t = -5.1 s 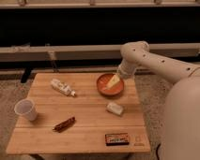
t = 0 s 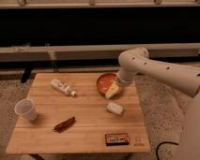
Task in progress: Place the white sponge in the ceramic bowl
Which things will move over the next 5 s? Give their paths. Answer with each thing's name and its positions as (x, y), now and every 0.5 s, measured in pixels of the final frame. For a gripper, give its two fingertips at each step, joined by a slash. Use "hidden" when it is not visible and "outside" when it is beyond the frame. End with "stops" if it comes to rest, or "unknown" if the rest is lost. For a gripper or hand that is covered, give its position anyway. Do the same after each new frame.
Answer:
robot's right gripper: (108, 97)/(126, 84) (107, 98)/(126, 85) (107, 99)/(126, 86) (107, 101)/(126, 87) (107, 103)/(126, 90) (108, 106)/(126, 93) (107, 109)/(126, 96) (108, 110)/(126, 97) (108, 112)/(127, 99) (108, 114)/(127, 101) (108, 114)/(127, 102)

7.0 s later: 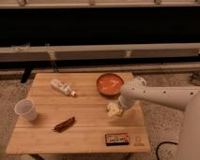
white sponge: (115, 109) (115, 109) (114, 108) (114, 108) (114, 107) (114, 107) (114, 106) (111, 102) (108, 98) (106, 94) (107, 90)
robot's right gripper: (109, 115)/(128, 104) (109, 115)/(128, 105) (108, 114)/(127, 102) (105, 113)/(122, 99) (107, 112)/(119, 102) (110, 109)/(114, 105) (112, 105)/(113, 104) (112, 102)/(112, 101) (111, 99)/(112, 98) (105, 94)/(106, 93) (101, 90)/(102, 90)

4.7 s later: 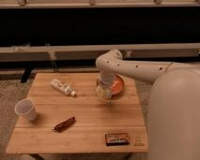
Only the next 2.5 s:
white sponge: (105, 93) (108, 89) (112, 84) (115, 81) (114, 83) (113, 86)
robot's right gripper: (103, 92)/(103, 92) (103, 90)/(104, 89) (110, 85)/(111, 84) (110, 82)/(115, 78) (105, 85)/(117, 75) (103, 86)/(118, 74)

